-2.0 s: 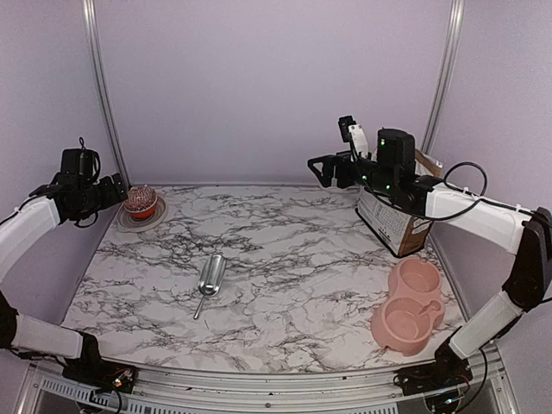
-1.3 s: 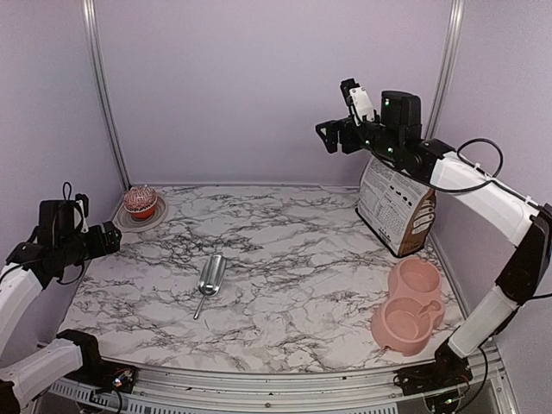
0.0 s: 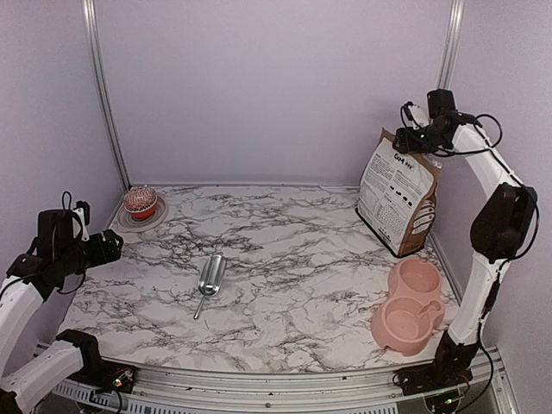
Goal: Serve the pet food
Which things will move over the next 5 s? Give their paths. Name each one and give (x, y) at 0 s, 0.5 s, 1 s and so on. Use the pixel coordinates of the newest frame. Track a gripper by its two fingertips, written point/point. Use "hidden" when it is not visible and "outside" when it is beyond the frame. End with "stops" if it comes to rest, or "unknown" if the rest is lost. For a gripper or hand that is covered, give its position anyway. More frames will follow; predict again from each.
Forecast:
white and brown pet food bag: (398, 196) (398, 196) (397, 197) (391, 197) (389, 198) (379, 200) (340, 209) (293, 223) (282, 227) stops
robot's left gripper: (95, 248)/(122, 240) (98, 249)/(126, 239) (126, 234)/(152, 220) (146, 240)/(171, 230) (154, 229)/(179, 220) (165, 212)/(190, 204) (143, 177)/(169, 166) (121, 184)/(150, 172) (133, 186)/(158, 176) (171, 198)/(194, 196) (167, 229)/(196, 230)
robot's right gripper: (394, 147)/(412, 146) (403, 151)/(404, 151) (400, 152)/(400, 152) (386, 154)/(386, 154) (382, 155)/(382, 155) (376, 156)/(376, 156) (337, 159)/(337, 159) (278, 178)/(278, 178) (261, 166)/(268, 163) (280, 139)/(291, 133) (285, 158)/(295, 151)

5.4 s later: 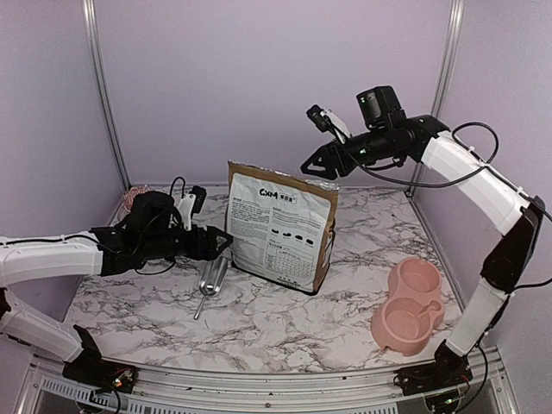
robot's left gripper: (210, 236)/(231, 239) (243, 254)/(260, 258) (251, 263)/(263, 266) (243, 252)/(256, 254) (242, 229)/(257, 231) (224, 198)/(254, 199) (214, 190)/(243, 192) (235, 187)/(257, 184) (245, 180)/(267, 177) (249, 181)/(271, 179) (258, 190)/(276, 187)
robot's right gripper: (303, 169)/(313, 163) (336, 196)/(344, 195) (326, 233)/(331, 233) (315, 248)/(320, 248) (310, 242)/(315, 242) (317, 174)/(324, 173) (308, 165)/(315, 164) (290, 180)/(294, 178) (285, 189)/(288, 187) (286, 193)/(287, 193) (285, 201)/(285, 201)

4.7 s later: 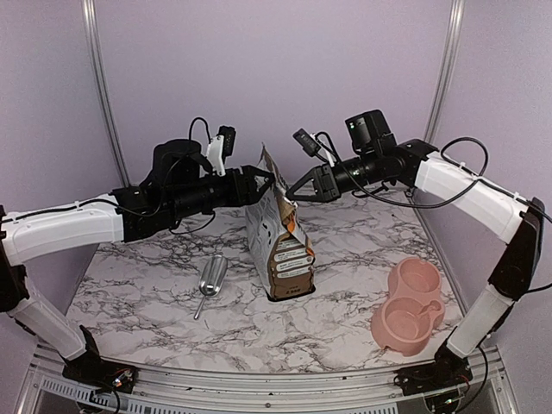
robot's left gripper: (253, 181)/(274, 178) (259, 193)/(275, 190) (258, 195)/(278, 190) (252, 196)/(272, 190) (256, 199)/(273, 193) (264, 196)/(275, 193) (264, 209)/(274, 206) (257, 199)/(277, 192) (258, 184)/(277, 176) (266, 189)/(283, 182) (273, 187)/(279, 185)
robot's right gripper: (286, 197)/(286, 197) (285, 201)/(285, 201) (281, 198)/(281, 198) (276, 197)/(276, 197) (275, 198)/(275, 198) (280, 197)/(280, 197) (293, 193)/(293, 193) stops

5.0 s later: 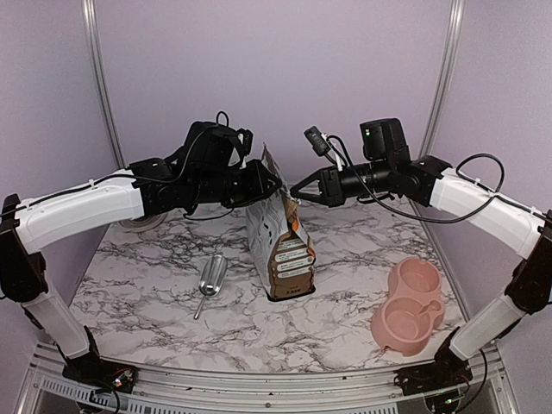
robot's left gripper: (272, 187)/(279, 185) (275, 189)/(281, 187) (278, 192)/(283, 190) (285, 210)/(285, 210) (270, 204)/(277, 202) (264, 183)/(279, 177) (268, 186)/(282, 181) (269, 187)/(282, 182) (276, 184)/(278, 183) stops
robot's right gripper: (291, 193)/(291, 193) (289, 195)/(289, 195) (287, 197)/(287, 197) (283, 199)/(288, 194) (294, 184)/(301, 181) (287, 179)/(294, 179) (286, 180)/(291, 180) (282, 187)/(285, 187) (282, 191)/(282, 191) (281, 188)/(282, 188) (275, 176)/(282, 177)

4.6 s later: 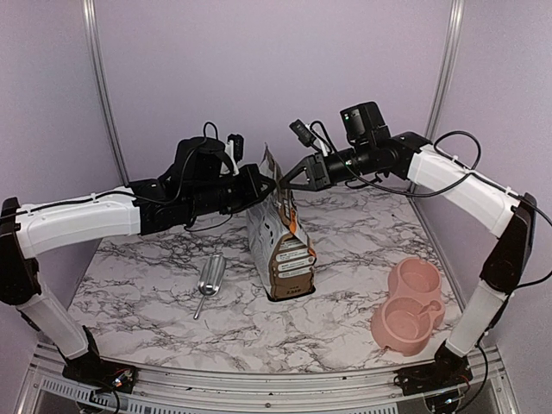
robot's left gripper: (274, 185)/(274, 185) (276, 183)/(276, 183) (281, 182)/(281, 182) (282, 182)/(282, 182) (274, 185)/(282, 181) (272, 184)/(279, 181) (269, 183)/(274, 180) (270, 172)/(283, 165) (279, 182)/(284, 180) (274, 183)/(284, 178) (273, 181)/(283, 176)
robot's right gripper: (281, 185)/(283, 185) (274, 178)/(282, 178) (278, 192)/(286, 191) (286, 198)/(286, 198) (289, 201)/(289, 201) (292, 201)/(292, 201) (295, 199)/(295, 199) stops

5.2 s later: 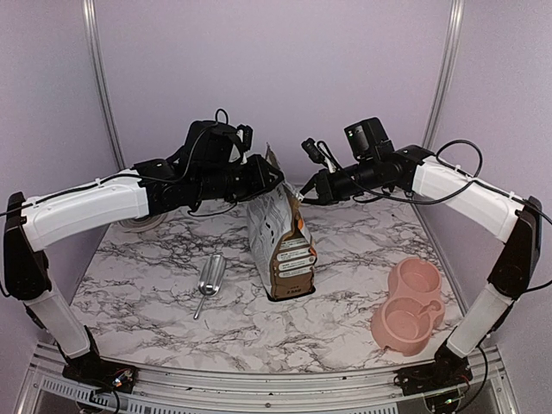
robot's left gripper: (274, 180)/(282, 177) (275, 181)/(281, 178) (280, 181)/(281, 180) (282, 181)/(282, 181) (283, 183)/(283, 183) (283, 184)/(283, 184) (281, 190)/(281, 190) (276, 192)/(276, 192) (264, 189)/(264, 189) (258, 193)/(268, 189) (263, 185)/(274, 181)
robot's right gripper: (297, 199)/(297, 199) (297, 199)/(297, 199) (299, 178)/(303, 178) (291, 168)/(297, 169) (280, 172)/(285, 173) (282, 175)/(286, 176) (283, 182)/(283, 182) (282, 187)/(282, 187) (283, 171)/(283, 171) (279, 168)/(289, 167) (281, 181)/(286, 181)

